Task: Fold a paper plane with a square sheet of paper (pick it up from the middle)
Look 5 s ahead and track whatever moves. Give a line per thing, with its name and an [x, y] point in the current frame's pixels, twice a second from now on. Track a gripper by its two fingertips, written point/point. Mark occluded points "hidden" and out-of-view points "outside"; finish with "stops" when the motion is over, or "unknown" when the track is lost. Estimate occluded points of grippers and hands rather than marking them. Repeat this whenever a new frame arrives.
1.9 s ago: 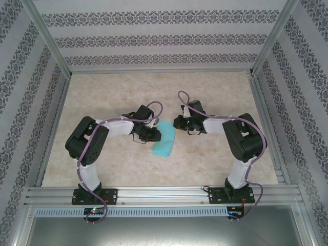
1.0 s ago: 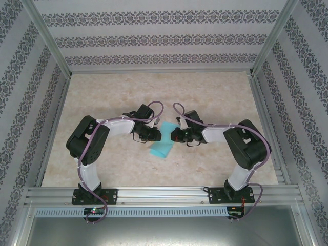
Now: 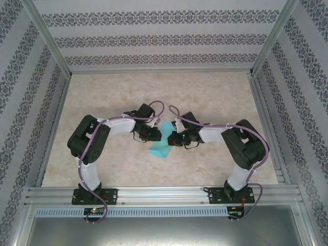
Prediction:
robot's right gripper: [168, 143]/[168, 143] [172, 148]/[172, 148] [169, 143]/[169, 143] [164, 147]/[164, 147] [166, 151]/[166, 151] [170, 155]/[170, 155] [160, 151]/[160, 151] [161, 155]/[161, 155] [164, 159]/[164, 159] [167, 158]/[167, 158] [166, 155]/[167, 155]

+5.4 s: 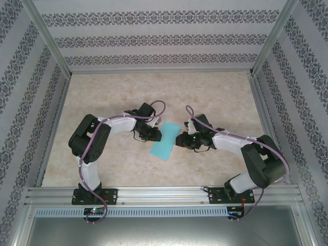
turquoise folded paper: [165, 141] [164, 141] [163, 142] [161, 142] [159, 139] [157, 139] [158, 138] [158, 137] [159, 123] [160, 113] [160, 113]
robot's left gripper: [156, 141]/[159, 141] [155, 141]/[159, 141] [155, 142]/[159, 142] [154, 141]/[159, 142] [148, 141]/[156, 141] [147, 140]/[156, 140] [151, 143]/[157, 142] [151, 142]/[158, 141] [145, 125]/[155, 124] [147, 128]/[156, 125] [150, 126]/[153, 125]
robot's right gripper: [175, 144]/[179, 145] [176, 136]/[181, 138] [172, 132]/[177, 135] [169, 129]/[172, 131] [165, 125]/[165, 125] [160, 123]/[160, 124] [160, 126]/[162, 127] [161, 131]/[161, 131] [162, 115]/[162, 115] [164, 104]/[164, 104] [165, 105]/[165, 105]

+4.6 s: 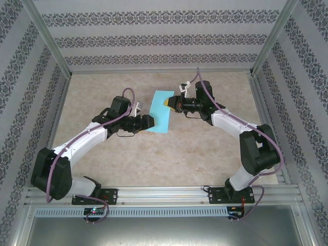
turquoise folded paper: [160, 112] [160, 113] [161, 116] [162, 124] [165, 126] [169, 128] stops
robot's left gripper: [148, 127]/[155, 125] [151, 126]/[153, 125] [152, 129]/[153, 129] [154, 136]/[154, 136] [156, 137]/[157, 137] [157, 138]/[158, 138] [159, 137]/[159, 137] [161, 136]/[161, 135] [164, 133]/[164, 133] [168, 132]/[168, 132] [169, 132]/[169, 132]
robot's right gripper: [164, 104]/[164, 104] [165, 105]/[165, 105] [164, 110]/[164, 110] [164, 118]/[165, 119] [167, 120]/[171, 122] [178, 117]/[185, 119] [173, 124]/[176, 124] [173, 126]/[174, 126] stops

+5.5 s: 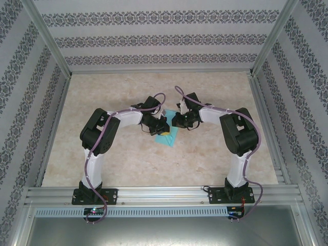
robot's left gripper: [169, 133]/[170, 133] [170, 133]/[170, 133] [171, 132]/[171, 132] [171, 131]/[171, 131] [170, 132]/[170, 132] [170, 132]/[170, 132] [171, 132]/[171, 132] [171, 133]/[171, 133] [171, 133]/[172, 133] [171, 133]/[172, 133] [171, 132]/[176, 130]

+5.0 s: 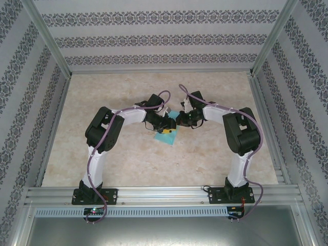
robot's left gripper: [171, 132]/[176, 130] [171, 132]/[174, 131] [171, 132]/[172, 132] [171, 132]/[172, 132] [171, 132]/[172, 132] [171, 135]/[172, 135] stops
robot's right gripper: [177, 124]/[177, 124] [178, 125]/[178, 125] [174, 128]/[174, 128] [176, 131]/[176, 131] [176, 131]/[176, 131] [176, 132]/[176, 132] [175, 131]/[176, 131] [173, 134]/[173, 134] [172, 139]/[173, 139] stops

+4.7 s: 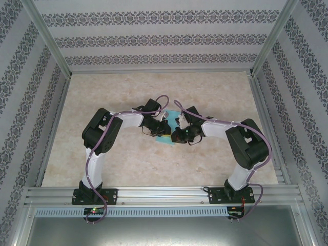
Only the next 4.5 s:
robot's left gripper: [170, 135]/[171, 135] [170, 135]/[171, 135] [170, 135]/[171, 135] [170, 135]/[171, 135] [170, 135]/[171, 135] [170, 135]/[171, 134] [169, 133]/[170, 133] [166, 130]/[167, 129] [163, 127]/[164, 126] [163, 127]/[164, 126]
robot's right gripper: [172, 141]/[172, 141] [173, 143]/[174, 143] [173, 143]/[174, 143] [172, 141]/[172, 141] [174, 142]/[174, 142] [174, 142]/[174, 142] [174, 142]/[174, 142] [174, 142]/[174, 142] [175, 142]/[175, 142] [168, 132]/[168, 132]

